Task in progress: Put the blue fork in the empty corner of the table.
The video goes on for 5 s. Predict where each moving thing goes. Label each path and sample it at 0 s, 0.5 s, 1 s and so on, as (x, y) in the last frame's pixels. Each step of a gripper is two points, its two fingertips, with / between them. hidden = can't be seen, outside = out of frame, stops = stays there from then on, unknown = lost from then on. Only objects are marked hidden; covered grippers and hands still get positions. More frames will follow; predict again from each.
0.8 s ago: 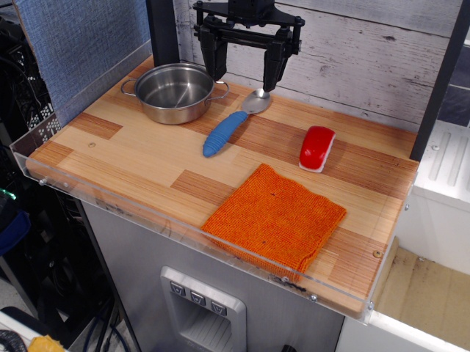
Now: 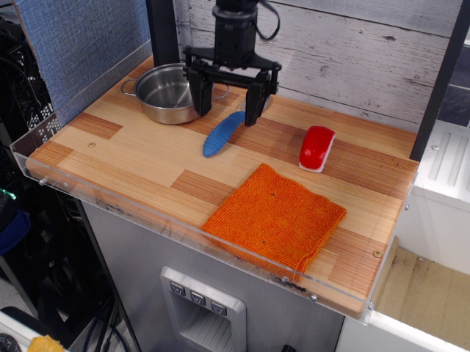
spoon with blue handle: (234, 122) (234, 122) (234, 122) (237, 124) (238, 128) (202, 95) (154, 78) (100, 94) (92, 120) (85, 117) (84, 121)
black robot gripper: (203, 115)/(250, 125) (202, 129)/(246, 140) (201, 142)/(241, 155) (210, 138)/(236, 147) (212, 140)/(236, 149) (174, 107)/(200, 116) (124, 92)/(152, 100) (69, 110)/(97, 117) (62, 134)/(86, 141) (56, 129)/(79, 136) (52, 123)/(83, 133)

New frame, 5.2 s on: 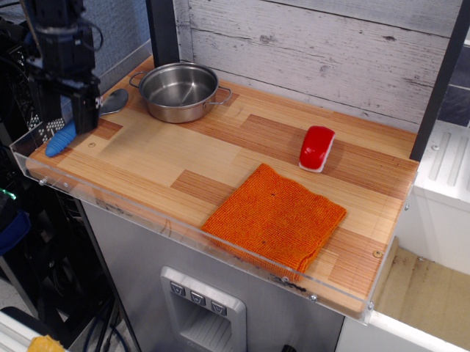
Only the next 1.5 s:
black robot gripper: (51, 122)/(86, 133) (40, 70)/(81, 81) (58, 61)/(106, 70) (68, 54)/(117, 65)

